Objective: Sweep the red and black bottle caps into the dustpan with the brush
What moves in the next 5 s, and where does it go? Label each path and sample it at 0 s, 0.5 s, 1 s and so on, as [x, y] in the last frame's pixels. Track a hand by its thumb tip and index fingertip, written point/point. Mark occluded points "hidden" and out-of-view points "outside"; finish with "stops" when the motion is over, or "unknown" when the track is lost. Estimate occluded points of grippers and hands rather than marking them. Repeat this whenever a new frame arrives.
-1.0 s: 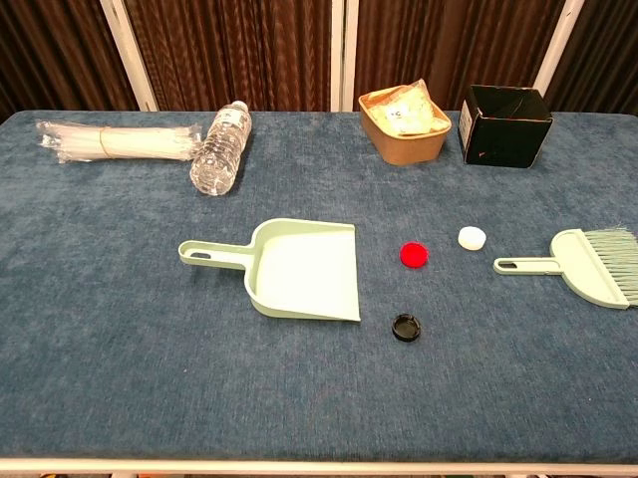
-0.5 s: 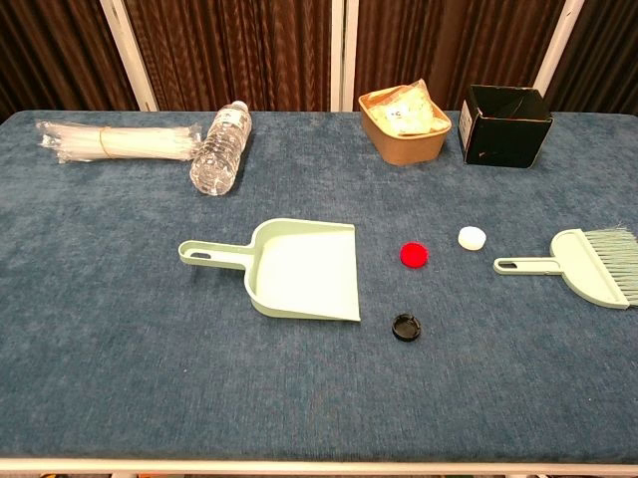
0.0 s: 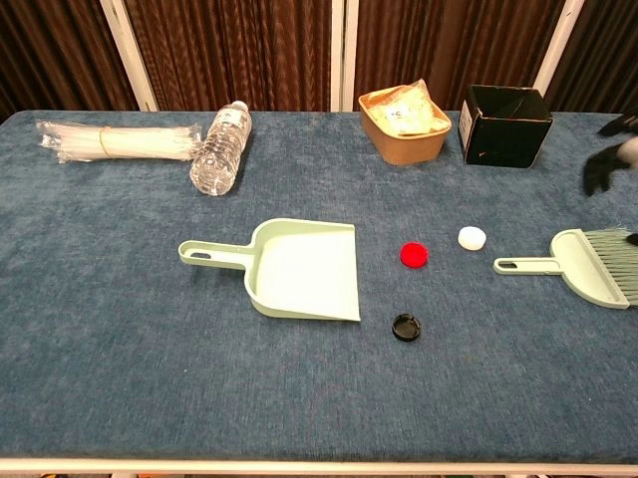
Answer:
light green dustpan: [289, 268] [289, 268] [289, 268] [289, 268] [289, 268] [289, 268] [289, 268] [289, 268] [289, 268] [291, 267] [271, 256]
light green hand brush: [592, 267] [592, 267] [592, 267] [591, 267] [600, 214] [622, 156] [636, 144] [636, 153] [636, 161] [636, 170] [582, 192]
left robot hand: outside outside outside outside outside [100, 232]/[134, 181] [147, 251]/[180, 206] [209, 267]/[233, 231] [210, 272]/[228, 244] [216, 268]/[228, 242] [196, 256]/[208, 231]
right robot hand: [629, 239]/[588, 192] [556, 276]/[525, 240] [541, 282]/[515, 252] [533, 278]/[511, 256] [543, 217]/[521, 189] [569, 150]/[550, 119] [595, 137]/[578, 107] [596, 148]/[578, 118] [594, 156]/[576, 127] [592, 165]/[574, 136] [529, 180]/[507, 154]

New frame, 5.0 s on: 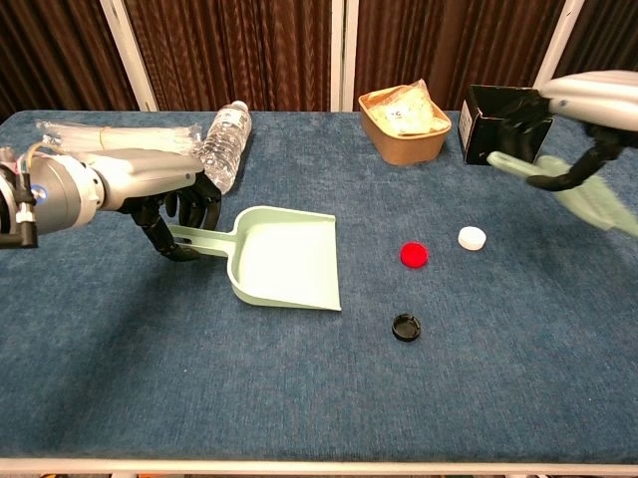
light green dustpan: [271, 256] [267, 271] [267, 271] [269, 271] [271, 276] [273, 280] [276, 283] [280, 285] [278, 278] [279, 273] [279, 273]
light green hand brush: [582, 192] [488, 225] [433, 240] [353, 260] [311, 248] [417, 274] [341, 271] [276, 247] [347, 215] [511, 209] [534, 256]
red bottle cap: [414, 255] [414, 255] [414, 255] [353, 286] [335, 305] [338, 309] [336, 311] [292, 302] [281, 291] [282, 284] [282, 284]
white bottle cap: [472, 238] [472, 238] hidden hidden [318, 284] [321, 289] [322, 290] hidden [280, 268] [281, 262] [281, 262]
black bottle cap: [406, 328] [406, 328] [406, 328] [406, 328] [406, 328] [406, 328] [361, 333] [302, 325] [290, 314] [295, 304] [295, 304]
left robot hand: [196, 256]/[208, 231] [191, 264]/[206, 240] [192, 263]/[207, 240] [194, 264]/[209, 241] [194, 268]/[211, 244] [196, 269]/[213, 246] [200, 272]/[217, 248] [203, 274]/[220, 251] [198, 258]/[220, 230] [163, 204]/[195, 155] [56, 156]/[80, 92]
right robot hand: [529, 180]/[507, 154] [451, 212]/[431, 185] [391, 230]/[370, 202] [306, 247]/[287, 219] [266, 218]/[245, 186] [379, 249]/[360, 218] [300, 241]/[287, 210] [235, 205]/[226, 171] [306, 182]/[295, 151] [474, 205]/[444, 167] [525, 259]/[458, 179]

